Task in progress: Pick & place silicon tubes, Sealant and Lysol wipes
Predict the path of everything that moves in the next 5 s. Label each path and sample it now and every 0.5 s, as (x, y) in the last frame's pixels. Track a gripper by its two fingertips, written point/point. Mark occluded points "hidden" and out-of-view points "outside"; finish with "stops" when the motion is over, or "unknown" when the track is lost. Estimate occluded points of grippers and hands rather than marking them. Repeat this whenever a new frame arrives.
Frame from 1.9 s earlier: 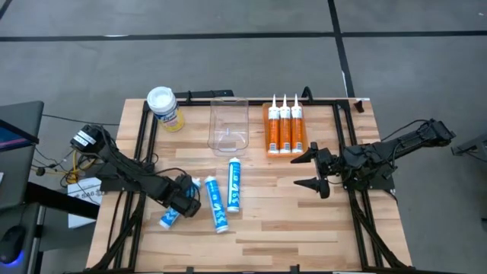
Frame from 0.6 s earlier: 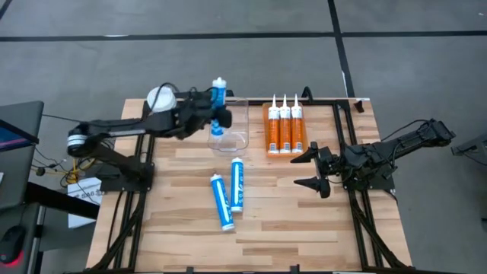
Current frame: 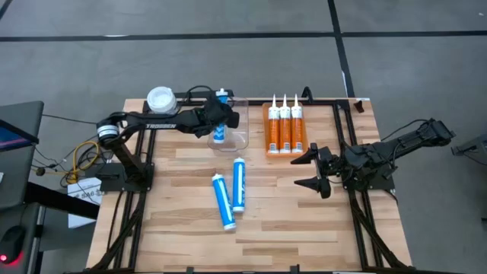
blue silicone tube: (220, 116) (219, 124) (227, 130) stops
blue silicone tube: (224, 202) (226, 201) (229, 201) (230, 200) (230, 200) (230, 200) (229, 200) (226, 188) (224, 147) (225, 106) (225, 118)
robot's left gripper: (218, 110)/(227, 111) (214, 117)/(223, 118) (213, 117)/(225, 118) (217, 133)/(229, 135) (217, 168)/(229, 171) (220, 184)/(233, 185) (222, 198)/(234, 196) (217, 190)/(227, 189) (214, 119)/(225, 117) (221, 99)/(231, 100) (221, 113)/(230, 115)

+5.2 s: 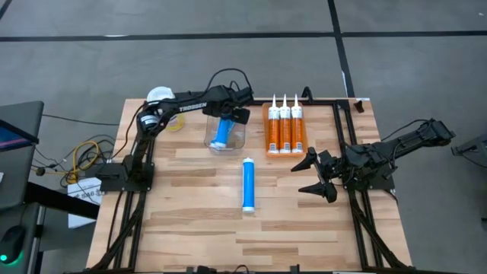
blue silicone tube: (225, 123) (233, 127) (237, 128) stops
blue silicone tube: (248, 185) (248, 185) (248, 185) (247, 185) (246, 185) (240, 166) (235, 138) (229, 110) (231, 120) (230, 126) (228, 126)
robot's left gripper: (222, 114)/(231, 116) (221, 118)/(237, 123) (239, 153)/(257, 157) (242, 175)/(259, 178) (240, 183)/(250, 184) (236, 180)/(247, 182) (227, 135)/(237, 137) (224, 101)/(234, 103) (228, 114)/(237, 117) (225, 122)/(233, 124) (221, 122)/(236, 126)

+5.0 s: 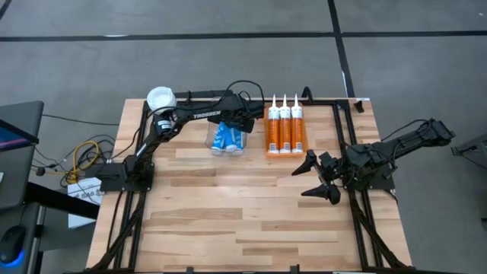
robot's left gripper: (221, 122)/(236, 126) (215, 114)/(231, 120) (201, 110)/(221, 119) (177, 126)/(195, 133) (195, 148)/(207, 160) (187, 139)/(195, 151) (184, 145)/(192, 156) (183, 144)/(191, 155) (179, 141)/(188, 150) stops
robot's right gripper: (301, 194)/(292, 176) (302, 194)/(292, 175) (314, 195)/(301, 176) (325, 200)/(308, 183) (328, 202)/(310, 186) (348, 210)/(324, 195) (335, 206)/(314, 190) (335, 191)/(314, 178) (311, 185)/(299, 167) (311, 179)/(300, 163) (307, 174)/(298, 158)

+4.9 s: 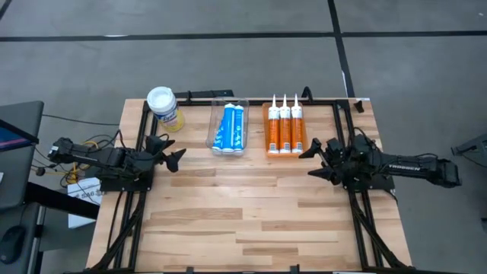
robot's right gripper: (307, 173)/(298, 158) (309, 170)/(299, 162) (307, 169)/(298, 165) (322, 167)/(308, 162) stops

